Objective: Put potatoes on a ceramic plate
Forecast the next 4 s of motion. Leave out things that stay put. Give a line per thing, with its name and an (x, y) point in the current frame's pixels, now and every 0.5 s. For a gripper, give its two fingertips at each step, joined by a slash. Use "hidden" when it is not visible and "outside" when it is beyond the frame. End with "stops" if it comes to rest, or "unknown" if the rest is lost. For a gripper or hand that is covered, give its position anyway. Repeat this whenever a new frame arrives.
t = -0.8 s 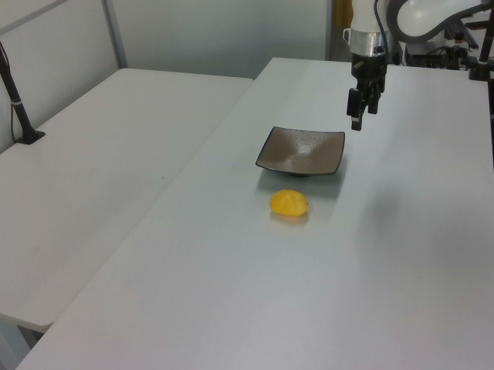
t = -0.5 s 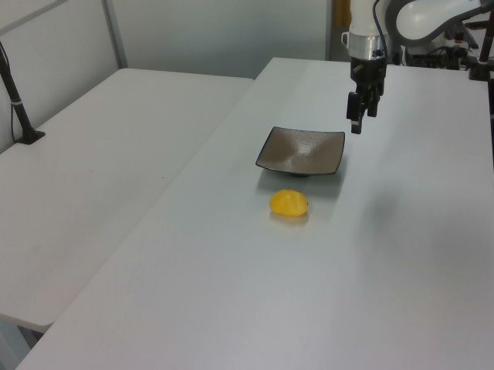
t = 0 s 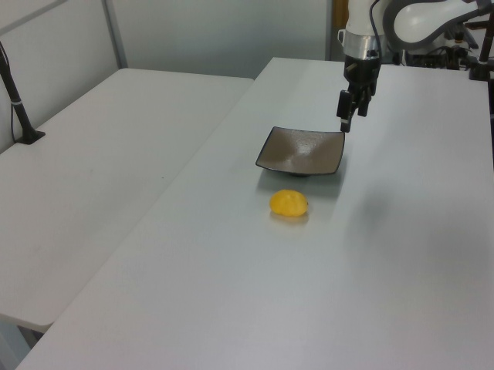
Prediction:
yellow potato: (289, 203) (289, 203) (289, 203) (288, 204) (282, 198) (273, 163) (280, 145) (314, 148) (306, 153)
gripper: (363, 117)/(348, 132) (323, 138)/(302, 149) (298, 177)/(278, 193) (295, 197)/(278, 214) (288, 195)/(275, 208) (279, 160)/(265, 170) (286, 141)/(269, 151) (291, 132)/(269, 145) (335, 126)/(324, 148)

